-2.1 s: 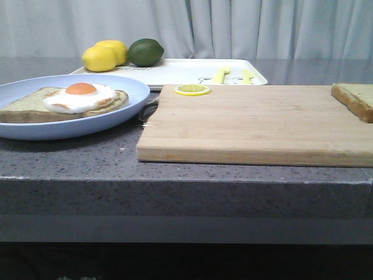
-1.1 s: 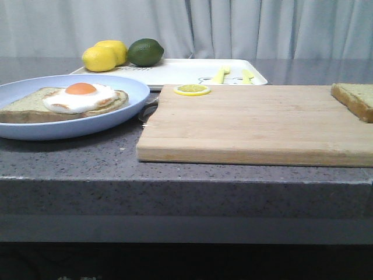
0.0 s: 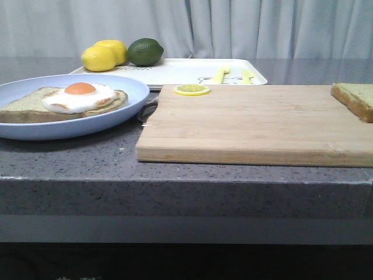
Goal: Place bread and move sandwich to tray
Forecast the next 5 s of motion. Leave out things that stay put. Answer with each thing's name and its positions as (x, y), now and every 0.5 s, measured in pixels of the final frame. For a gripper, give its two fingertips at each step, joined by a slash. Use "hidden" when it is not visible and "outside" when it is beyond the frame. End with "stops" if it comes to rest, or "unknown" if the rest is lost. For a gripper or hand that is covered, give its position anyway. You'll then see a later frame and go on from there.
plain bread slice: (359, 100) (359, 100) (359, 100) (359, 100) (359, 100) (359, 99) (360, 96) (358, 77) (232, 55) (95, 37) (57, 73)
robot's right gripper: outside outside outside outside outside outside outside outside outside outside/(127, 13) (86, 61)/(93, 71)

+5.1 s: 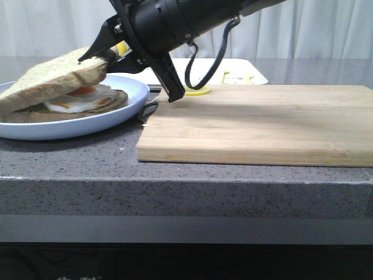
light blue plate: (65, 108) (65, 108) (65, 108) (65, 108) (65, 108) (65, 108) (65, 108) (65, 108) (65, 108) (64, 105) (60, 102)
robot's right gripper: (86, 61)/(93, 72) (83, 56)/(96, 75) (124, 56)/(139, 78) (302, 43)/(308, 45) outside outside outside outside stops

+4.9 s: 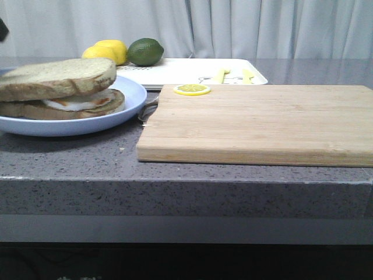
plain bread slice: (56, 79) (58, 34) (108, 19) (145, 38) (152, 47) (155, 51) (158, 54) stops
light blue plate: (62, 103) (68, 59) (114, 38) (148, 52) (156, 60) (159, 65) (161, 69) stops
bread slice with fried egg: (63, 103) (68, 63) (115, 42) (151, 55) (158, 62) (160, 64) (163, 66) stops
robot's left gripper: outside outside (70, 9)/(72, 8) (113, 49)/(114, 48) (116, 58)/(117, 57) (117, 62)/(127, 54) (117, 13)/(120, 10) outside (81, 5)/(81, 5) outside outside

